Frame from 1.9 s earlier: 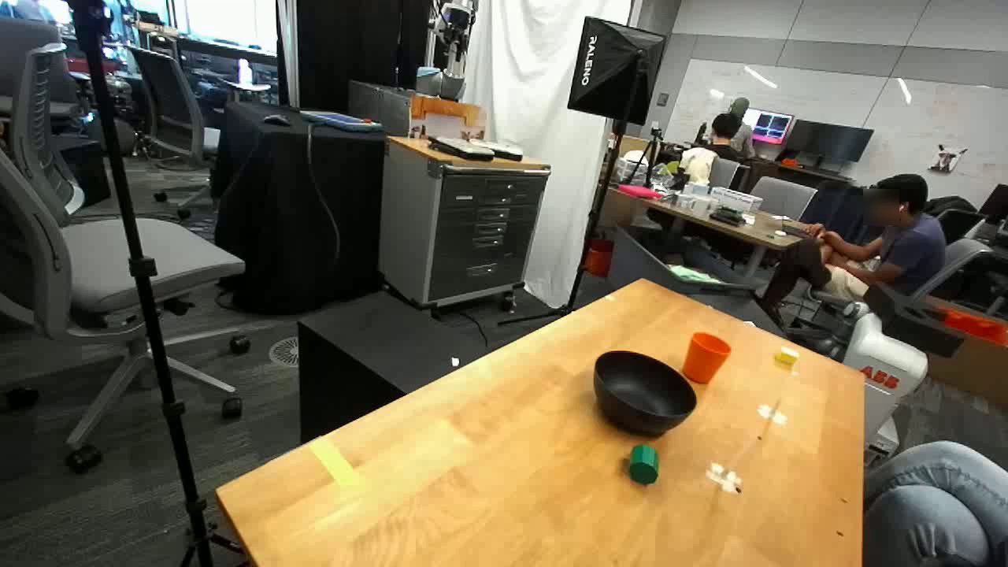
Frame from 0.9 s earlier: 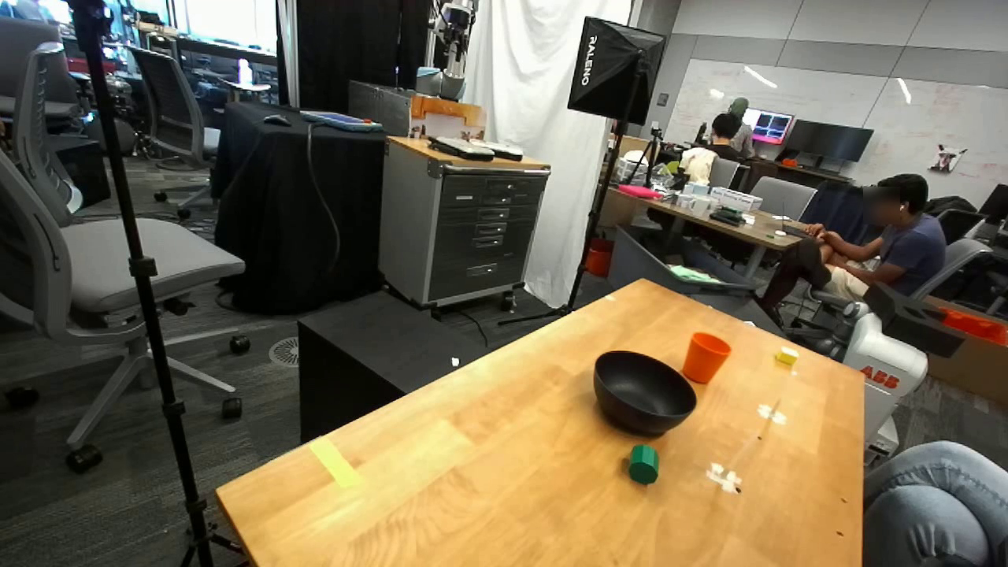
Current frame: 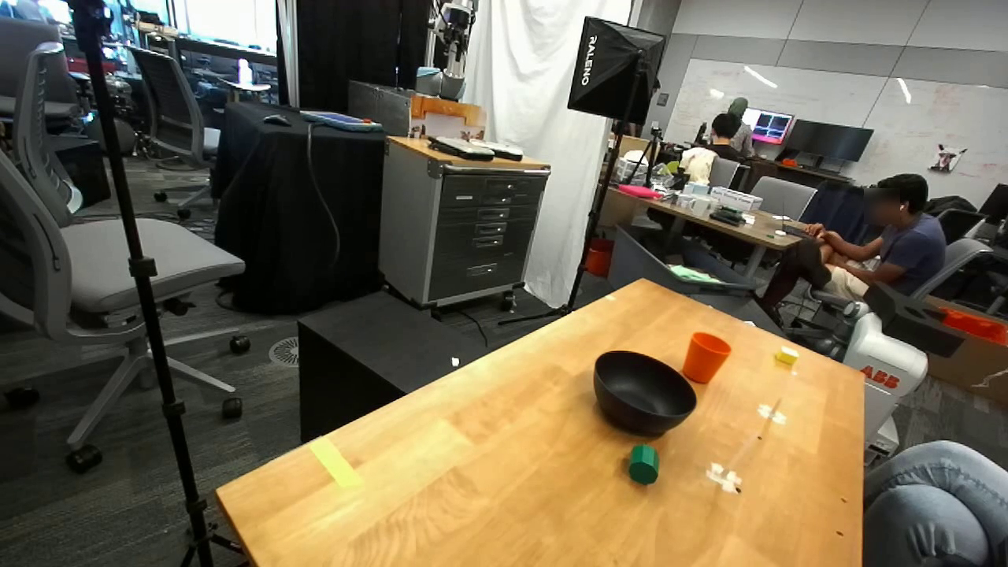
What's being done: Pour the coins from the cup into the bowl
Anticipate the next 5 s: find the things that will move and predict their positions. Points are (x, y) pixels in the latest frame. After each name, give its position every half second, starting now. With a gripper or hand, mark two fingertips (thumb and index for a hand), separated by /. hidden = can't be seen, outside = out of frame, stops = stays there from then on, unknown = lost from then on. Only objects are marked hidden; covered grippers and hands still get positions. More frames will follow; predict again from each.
operator's hand: outside (999, 321)/(978, 330) (983, 342)/(956, 346) (975, 354)/(951, 360) (970, 372)/(948, 380) outside outside outside outside outside outside
gripper: outside (954, 224)/(912, 205) (879, 236)/(835, 215) (855, 260)/(808, 239) (866, 282)/(817, 261) (875, 302)/(824, 282) (873, 301)/(823, 282) (867, 301)/(817, 282) (847, 296)/(798, 279) (824, 310)/(777, 296) (794, 317)/(749, 305)

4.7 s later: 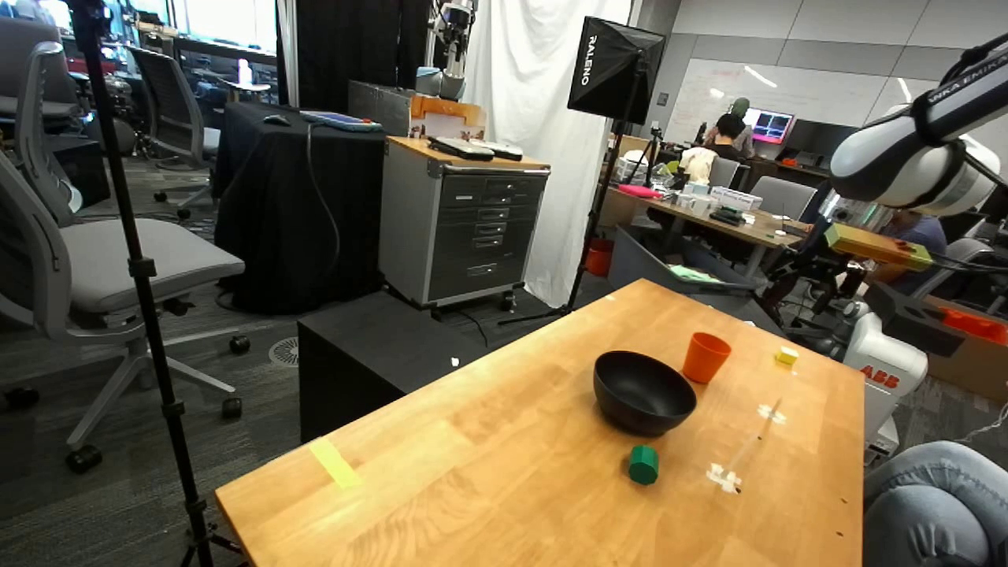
operator's hand: outside outside (1000, 397)/(992, 408) (1003, 407)/(994, 417) (1000, 411)/(989, 420) (997, 411)/(985, 421) (996, 410)/(982, 422) (994, 410)/(978, 424) outside outside outside
gripper: (814, 313)/(768, 300) (785, 320)/(741, 308) (771, 329)/(728, 318) (767, 343)/(724, 333) (764, 351)/(721, 342) (760, 352)/(717, 343) (752, 355)/(709, 345) (732, 357)/(709, 351) (720, 351)/(717, 351) (723, 353)/(719, 352) (718, 341)/(715, 340)

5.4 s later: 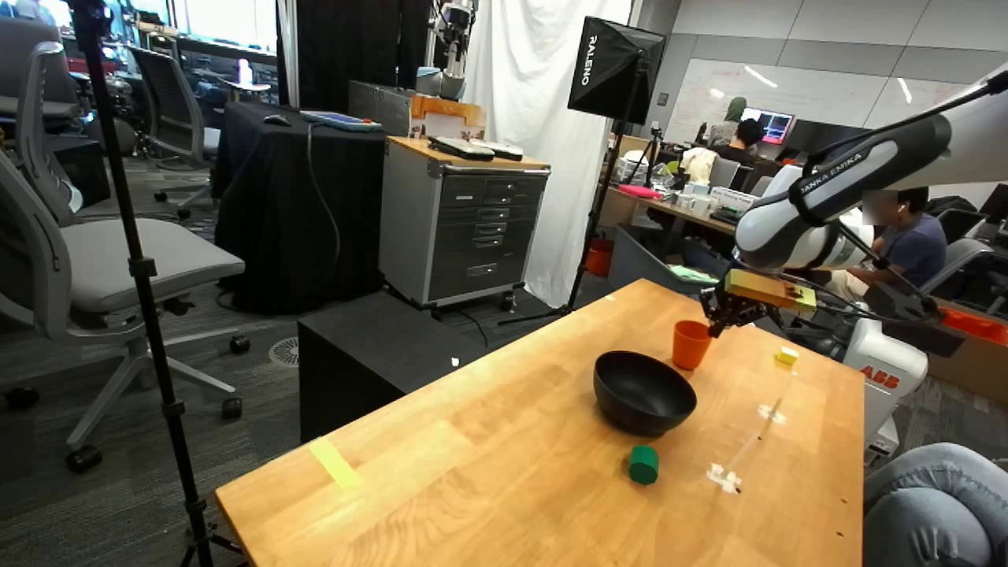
operator's hand: outside outside (1006, 387)/(999, 395) (1005, 390)/(996, 397) outside (1006, 397)/(998, 405) (1004, 404)/(995, 413) (1001, 409)/(991, 419) (992, 409)/(979, 421) (984, 410)/(969, 422) (983, 411)/(969, 422)
gripper: (716, 335)/(712, 334) (719, 342)/(715, 341) (727, 332)/(723, 330) (751, 330)/(748, 329) (758, 330)/(737, 324) (763, 327)/(719, 315) (763, 337)/(718, 326) (764, 346)/(718, 337) (763, 351)/(718, 342) (749, 353)/(716, 346) (728, 350)/(720, 347)

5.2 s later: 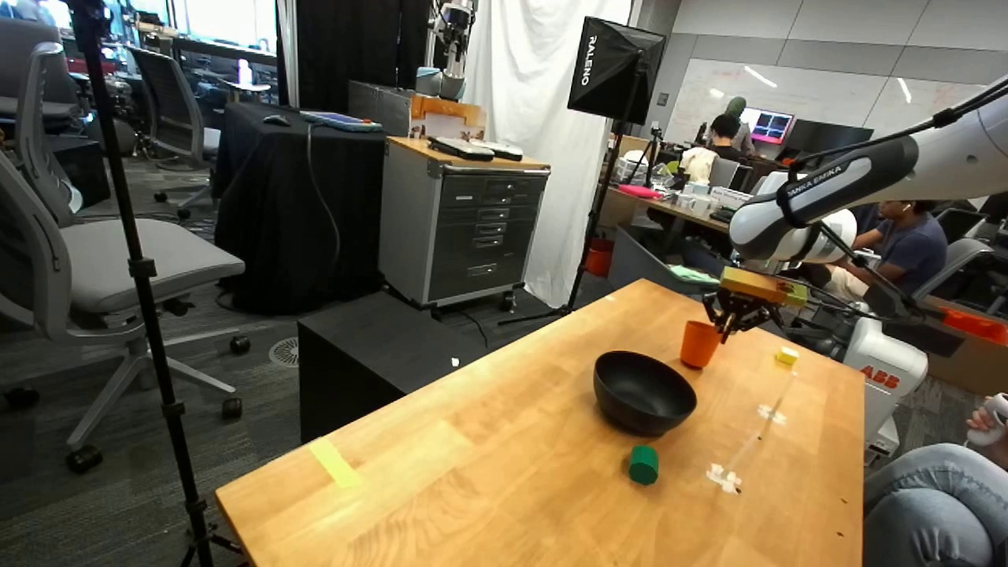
orange plastic cup: (701, 343) (701, 343) (698, 343) (696, 342) (689, 344) (683, 345) (685, 344) (692, 338) (679, 335) (666, 333) (658, 330)
operator's hand: (983, 411)/(969, 422) (1001, 408)/(991, 418) outside outside outside outside outside outside outside outside outside
gripper: (723, 342)/(719, 341) (722, 342)/(719, 341) (720, 339)/(716, 338) (718, 337)/(715, 336) (710, 332)/(707, 332) (696, 335)/(694, 335) (707, 349)/(705, 349) (719, 330)/(716, 329) (705, 326)/(702, 325) (689, 335)/(686, 334) (677, 335)/(675, 334)

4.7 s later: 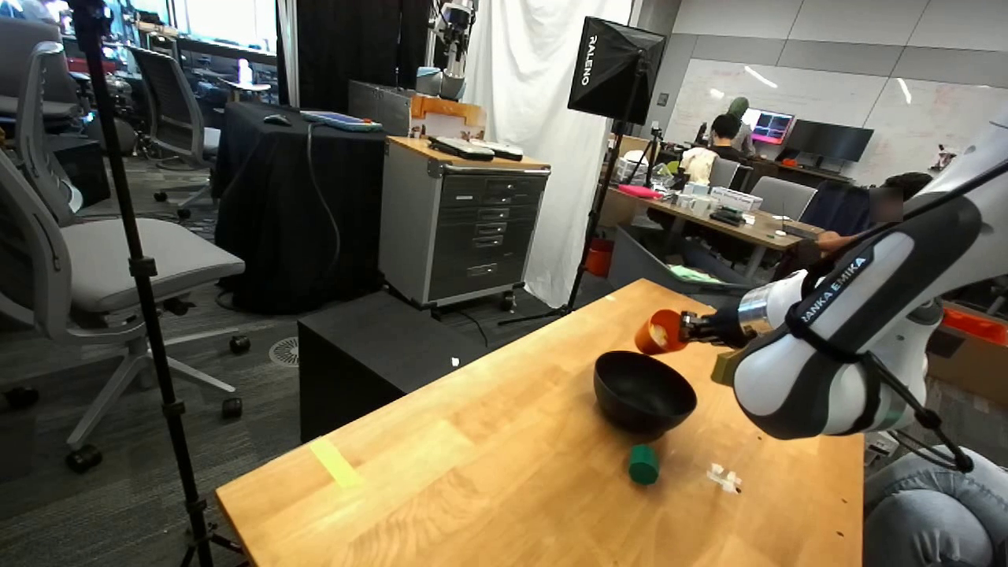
orange plastic cup: (661, 332) (656, 328) (650, 323) (642, 317) (639, 320) (645, 324) (650, 325) (652, 324) (660, 321) (648, 304) (658, 303)
yellow and silver coins: (657, 335) (652, 332) (646, 326) (636, 322) (635, 326) (641, 331) (645, 333) (648, 332) (654, 329) (643, 312) (653, 313)
gripper: (684, 338)/(682, 337) (675, 332)/(672, 331) (672, 328)/(670, 327) (661, 319)/(659, 318) (660, 323)/(658, 322) (667, 329)/(665, 328) (669, 330)/(666, 329) (673, 327)/(671, 326) (680, 325)/(678, 324) (669, 307)/(667, 307) (676, 304)/(674, 304)

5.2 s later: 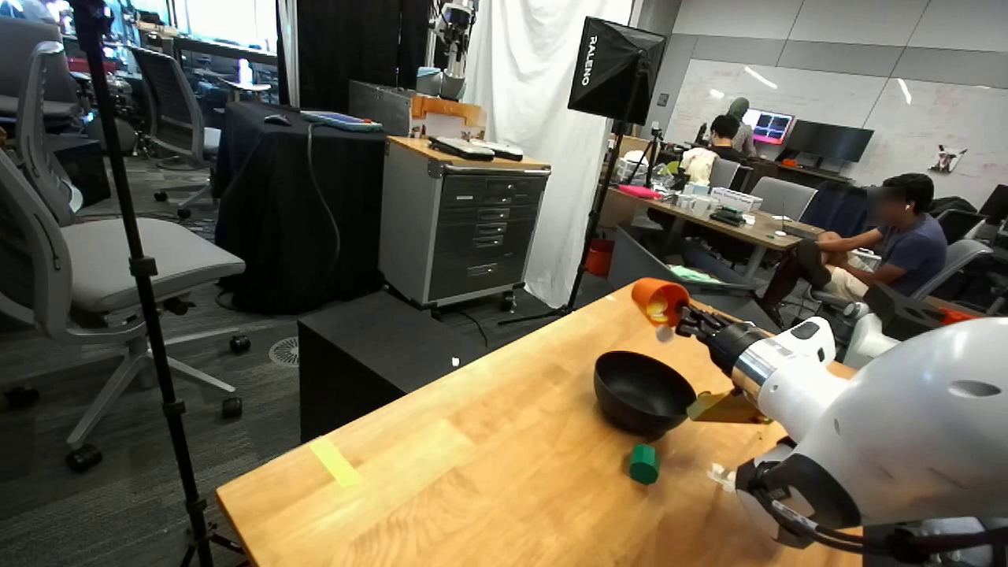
orange plastic cup: (661, 302) (663, 304) (658, 306) (658, 303) (663, 297) (671, 293) (678, 291) (681, 288) (684, 278) (687, 268) (688, 261)
yellow and silver coins: (657, 313) (658, 314) (655, 315) (654, 312) (659, 307) (666, 303) (674, 301) (673, 311) (664, 341) (654, 371) (649, 389)
gripper: (682, 305)/(680, 305) (684, 308)/(682, 307) (681, 308)/(679, 308) (680, 304)/(678, 304) (685, 299)/(683, 299) (694, 294)/(692, 294) (702, 292)/(699, 292) (703, 292)/(701, 292) (704, 283)/(702, 283) (709, 269)/(706, 269) (714, 262)/(711, 262)

